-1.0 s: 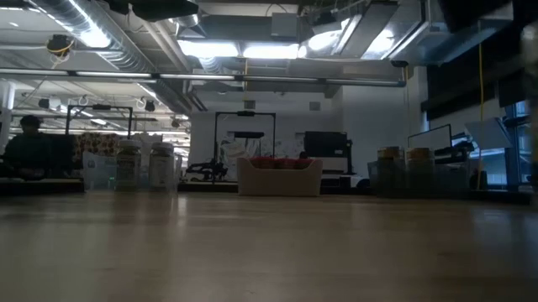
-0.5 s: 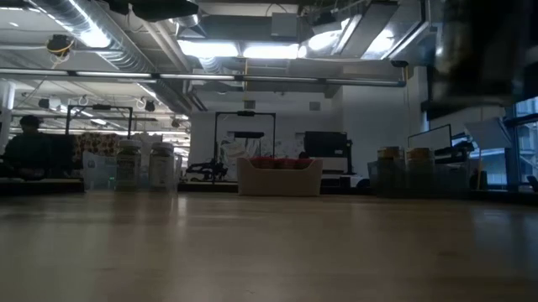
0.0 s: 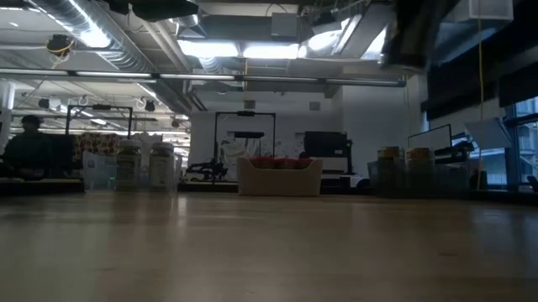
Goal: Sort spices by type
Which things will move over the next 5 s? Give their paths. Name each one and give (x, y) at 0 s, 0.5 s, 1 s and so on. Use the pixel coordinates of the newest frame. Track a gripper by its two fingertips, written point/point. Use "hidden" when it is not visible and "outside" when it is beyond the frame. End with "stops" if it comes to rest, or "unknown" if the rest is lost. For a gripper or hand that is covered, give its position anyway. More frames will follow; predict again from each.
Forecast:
spice jar with tan lid: (415, 21) (382, 44) (397, 72) (429, 109) (423, 140) (424, 156) (424, 170) stops
robot's right gripper: (406, 31)/(424, 41) (371, 58)/(388, 59) (386, 85)/(401, 80) (422, 120)/(440, 112) (413, 147)/(432, 139) (411, 166)/(431, 159) (413, 178)/(436, 174) (408, 179)/(435, 175) (406, 165)/(433, 160) (391, 126)/(417, 131) (360, 71)/(375, 91)

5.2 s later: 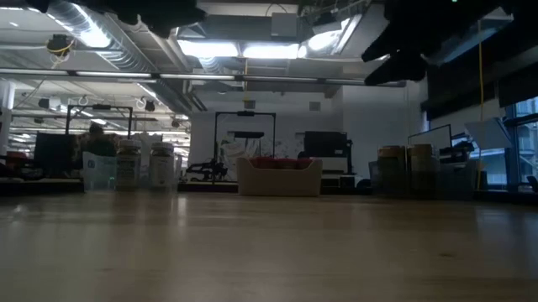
robot's left gripper: (206, 15)/(197, 5) (185, 21)/(184, 20) (170, 47)/(170, 47) (146, 65)/(145, 65) (134, 73)/(134, 73) (126, 69)/(126, 69) (136, 81)/(136, 80) (135, 76)/(135, 76) stops
robot's right gripper: (361, 61)/(366, 84) (388, 78)/(388, 78) (416, 79)/(415, 80) (432, 77)/(431, 78) (439, 78)/(438, 78) (462, 69)/(460, 70) (455, 73)/(454, 74) stops

